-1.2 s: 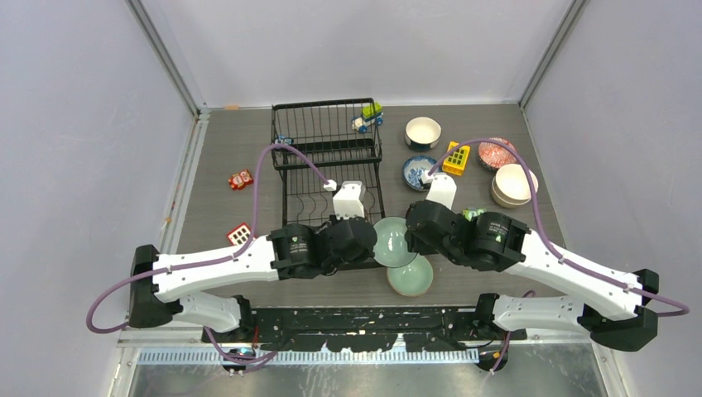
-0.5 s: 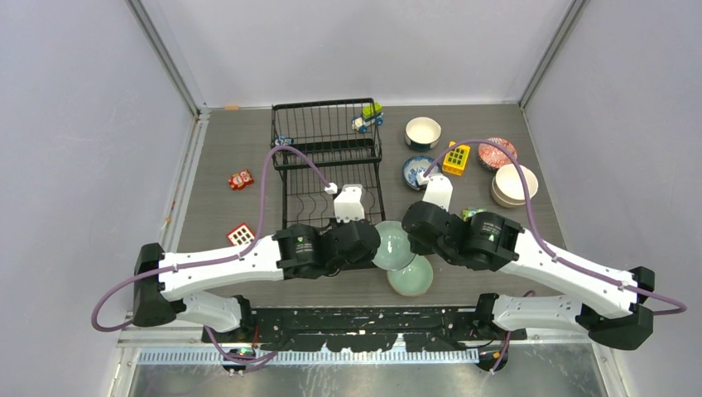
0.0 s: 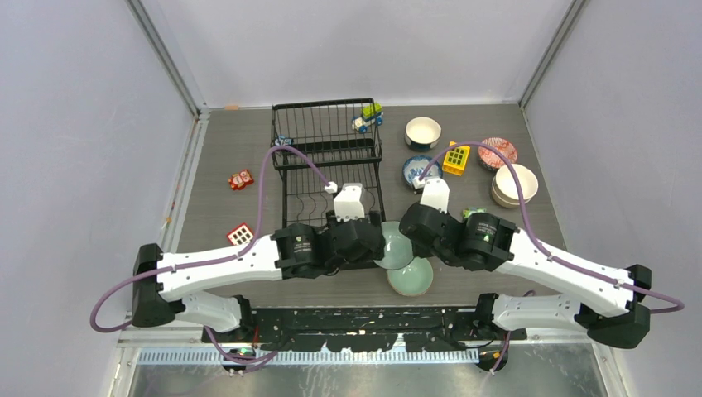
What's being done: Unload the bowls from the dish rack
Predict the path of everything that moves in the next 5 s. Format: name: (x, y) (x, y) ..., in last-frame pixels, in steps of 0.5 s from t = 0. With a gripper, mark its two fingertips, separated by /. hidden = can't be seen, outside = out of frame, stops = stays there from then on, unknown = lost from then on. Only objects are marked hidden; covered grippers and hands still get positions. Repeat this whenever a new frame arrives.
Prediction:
pale green bowl: (392, 246) (414, 259) (407, 267) stops
robot's left gripper: (357, 239)/(384, 240) (328, 243)/(362, 246) (319, 255)/(351, 256) (319, 257)/(352, 257) (319, 257)/(352, 258) (319, 259)/(351, 259) stops
robot's right gripper: (415, 238)/(416, 238) (439, 253)/(440, 252) (430, 264)/(430, 264) (428, 266)/(429, 266) (431, 269)/(432, 269) (430, 269)/(433, 269) (425, 266)/(436, 267) (430, 269)/(436, 270) (431, 271)/(435, 271) stops

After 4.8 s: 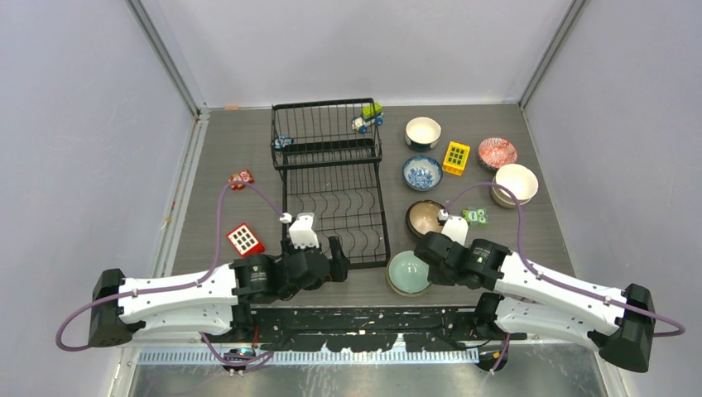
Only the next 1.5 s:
robot's left gripper: (316, 262)/(348, 261) (315, 262)/(348, 262) (305, 255)/(339, 255) (294, 244)/(330, 239)
robot's right gripper: (431, 274)/(434, 274) (428, 274)/(437, 275) (423, 222)/(452, 223) (427, 198)/(460, 201)

